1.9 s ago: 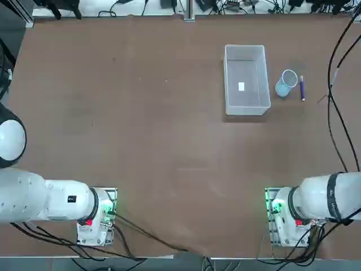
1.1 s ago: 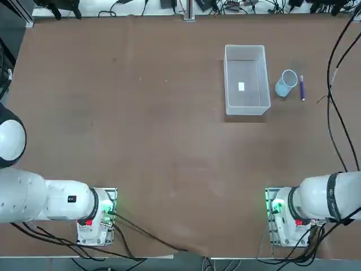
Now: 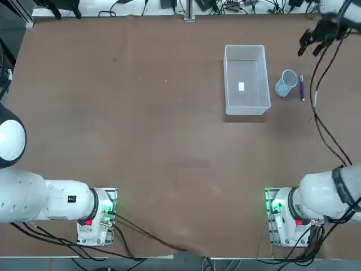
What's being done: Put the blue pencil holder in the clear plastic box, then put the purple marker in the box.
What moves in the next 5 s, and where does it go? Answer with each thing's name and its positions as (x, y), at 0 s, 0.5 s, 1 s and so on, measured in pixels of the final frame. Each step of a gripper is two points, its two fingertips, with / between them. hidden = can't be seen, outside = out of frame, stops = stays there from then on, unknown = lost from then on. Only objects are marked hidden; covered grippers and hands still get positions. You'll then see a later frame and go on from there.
light blue pencil holder: (287, 83) (287, 83) (287, 83) (287, 83) (287, 83) (287, 82) (297, 64) (277, 46) (258, 52) (240, 65) (236, 71)
right gripper: (300, 55)/(315, 55) (293, 69)/(307, 70) (293, 75)/(306, 76) (293, 79)/(303, 80) (292, 82)/(300, 82) (292, 80)/(295, 81) (303, 62)/(306, 62) (283, 45)/(286, 45) (264, 51)/(267, 51) (245, 64)/(248, 65) (241, 71)/(244, 71)

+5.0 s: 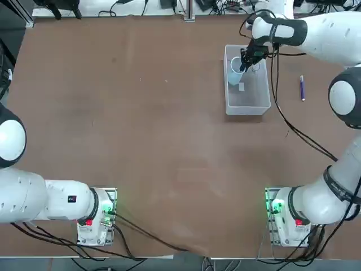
right gripper: (241, 71)/(244, 71) (240, 72)/(244, 74) (239, 73)/(246, 75) (242, 63)/(255, 65) (274, 45)/(289, 47) (288, 53)/(303, 55) (294, 70)/(308, 72) (298, 79)/(311, 81) (300, 86)/(312, 88) (299, 88)/(309, 89) (299, 89)/(306, 90)

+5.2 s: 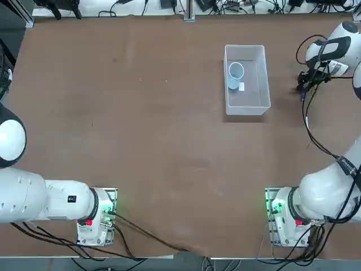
purple marker: (302, 88) (302, 88) (305, 82) (310, 66) (303, 47) (283, 49) (265, 53) (253, 64) (249, 75) (247, 82) (247, 82)
right gripper: (300, 90)/(305, 90) (300, 89)/(304, 90) (302, 84)/(306, 84) (307, 67)/(311, 68) (301, 48)/(305, 49) (281, 49)/(285, 50) (263, 53)/(267, 54) (252, 65)/(256, 65) (248, 74)/(252, 75) (249, 80)/(253, 80) (252, 74)/(257, 74)

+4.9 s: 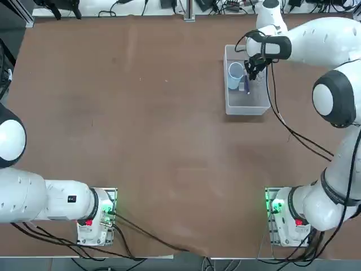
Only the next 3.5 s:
right gripper: (250, 79)/(254, 80) (257, 58)/(266, 58) (263, 37)/(278, 37) (275, 21)/(293, 20) (290, 11)/(311, 8) (300, 10)/(322, 9) (310, 10)/(332, 9) (312, 11)/(335, 10)

